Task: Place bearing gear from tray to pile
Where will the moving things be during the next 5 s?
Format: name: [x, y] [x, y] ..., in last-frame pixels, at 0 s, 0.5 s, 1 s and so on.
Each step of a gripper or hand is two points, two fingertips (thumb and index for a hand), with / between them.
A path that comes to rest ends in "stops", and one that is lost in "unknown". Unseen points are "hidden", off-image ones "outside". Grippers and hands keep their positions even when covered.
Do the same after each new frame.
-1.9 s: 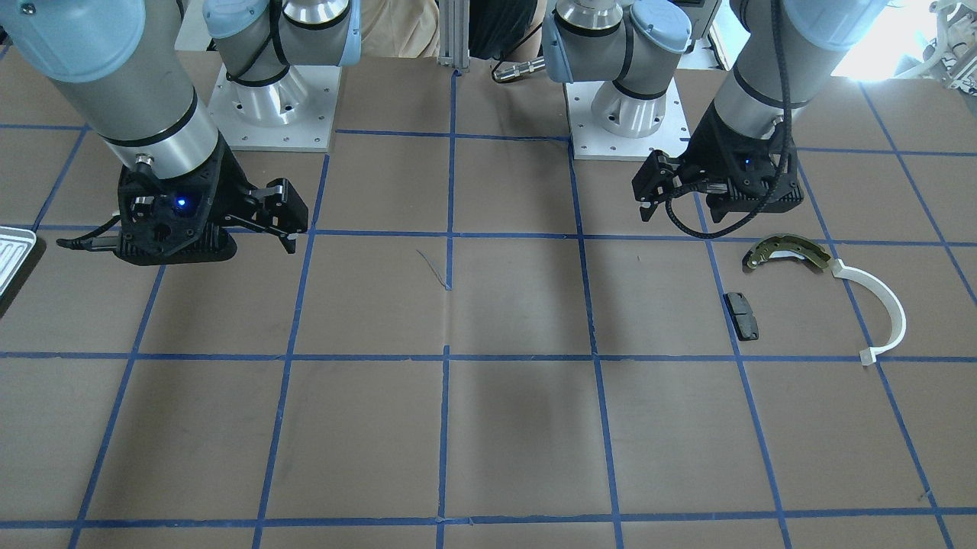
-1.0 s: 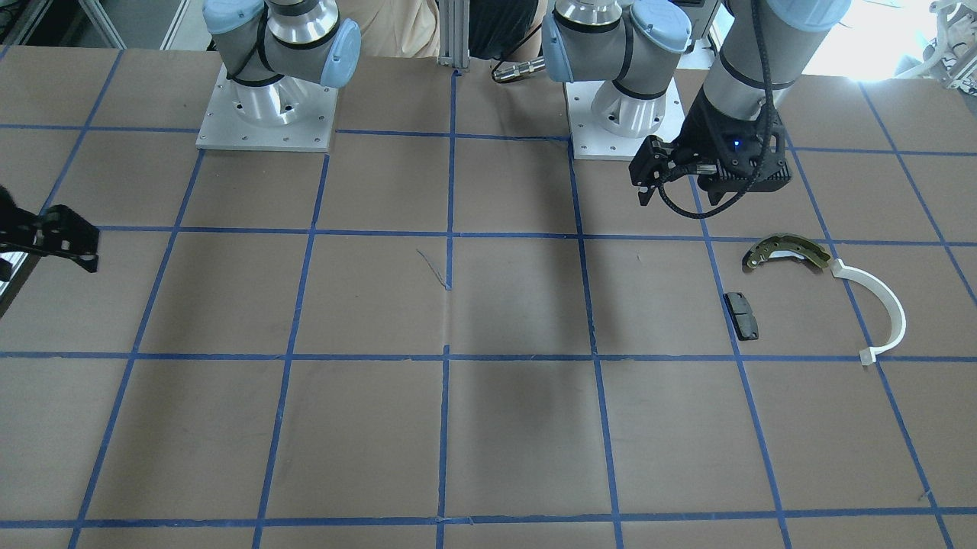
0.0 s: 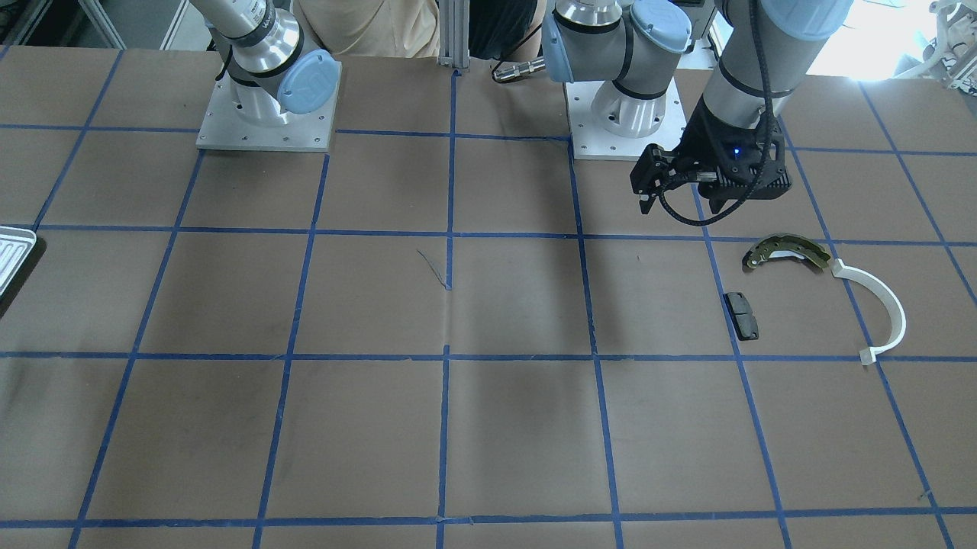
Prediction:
robot's right gripper: outside outside outside outside outside outside outside [42, 317]/[27, 319] [270, 307]/[257, 307] [446, 271]/[434, 270] [473, 283]/[461, 282]

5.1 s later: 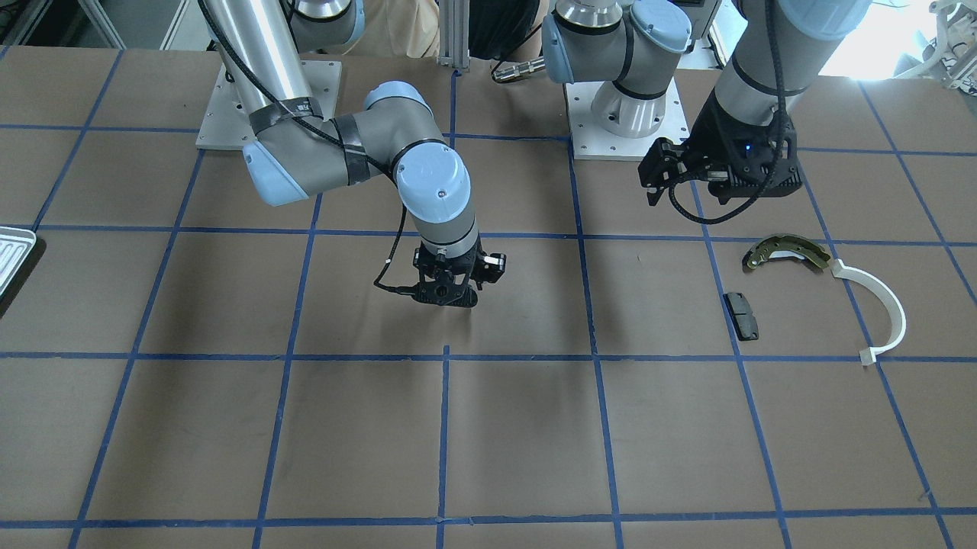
robot's left gripper: [716, 200]/[652, 201] [696, 217]/[633, 217] [616, 251]/[555, 245] [546, 284]/[490, 275] [510, 294]/[459, 283] [493, 295]/[451, 285] [477, 296]/[462, 292] [487, 303]/[474, 300] [596, 320]/[581, 318] [733, 326]/[717, 325] [800, 311]/[785, 311]
robot's right gripper: [475, 285]/[456, 284] [378, 318]/[318, 314] [179, 322]/[111, 321] outside outside outside outside outside outside outside outside

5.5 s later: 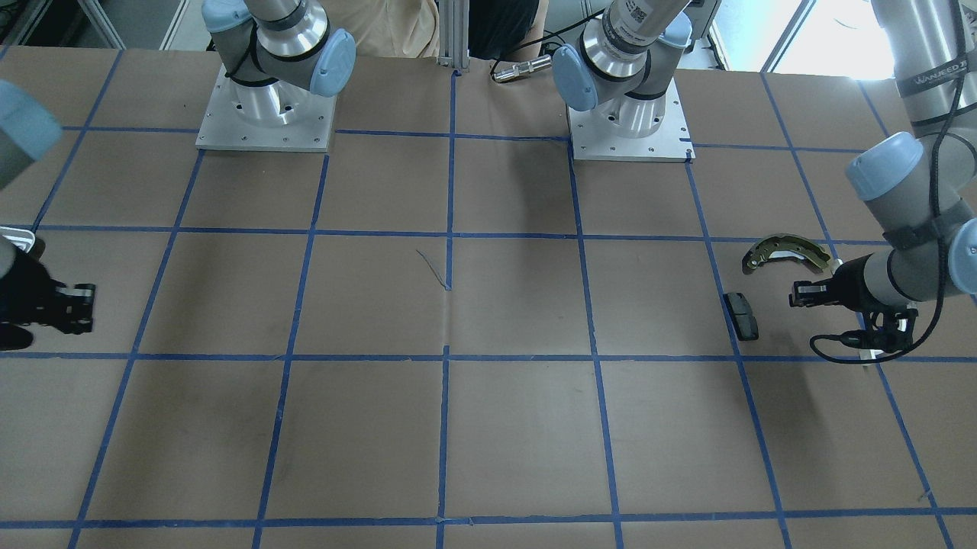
robot's left gripper: [805, 302]/[793, 301] [789, 304]/[778, 304] [785, 307]/[774, 306] [804, 307]/[767, 306] [818, 318]/[763, 317] [709, 314]/[649, 310] [580, 306]/[522, 300] [526, 309]/[473, 305] [505, 302]/[455, 297] [499, 303]/[459, 299] [486, 305]/[467, 303]
robot's right gripper: [81, 329]/[63, 330] [296, 302]/[281, 301] [440, 282]/[427, 280] [480, 296]/[467, 293] [461, 309]/[417, 303] [367, 288]/[297, 287] [254, 214]/[170, 209] [265, 184]/[182, 182] [275, 184]/[193, 189] [278, 186]/[197, 194] [278, 187]/[198, 195]

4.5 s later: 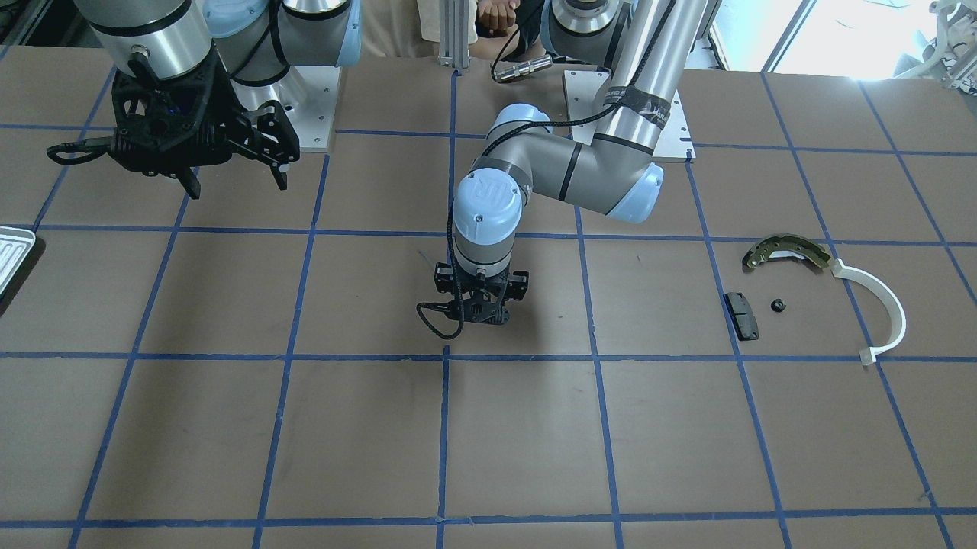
robot's left gripper: [499, 303]/[459, 299] [485, 305]/[468, 303] [504, 313]/[490, 312] [622, 327]/[608, 328] [780, 320]/[766, 320] [827, 309]/[814, 308] [823, 302]/[811, 302] [806, 302]/[794, 301] [800, 302]/[788, 301] [809, 303]/[786, 301] [843, 307]/[795, 302]

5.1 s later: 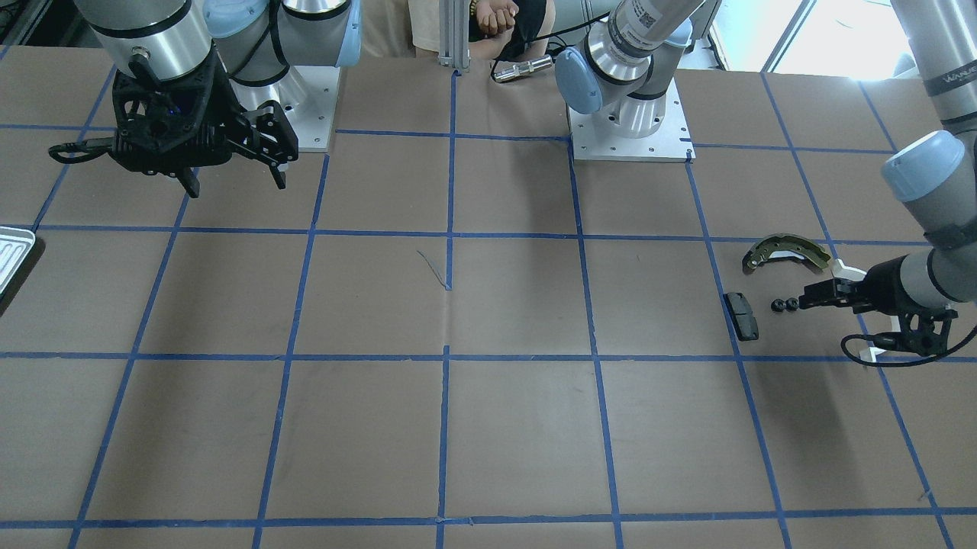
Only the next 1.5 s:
human hand on the left: [514, 15]/[505, 29] [516, 28]/[507, 43] [518, 40]/[509, 55] [522, 41]/[513, 56]
robot's left gripper: [847, 307]/[799, 303] [847, 301]/[790, 299] [776, 272]/[709, 264] [719, 219]/[648, 208]

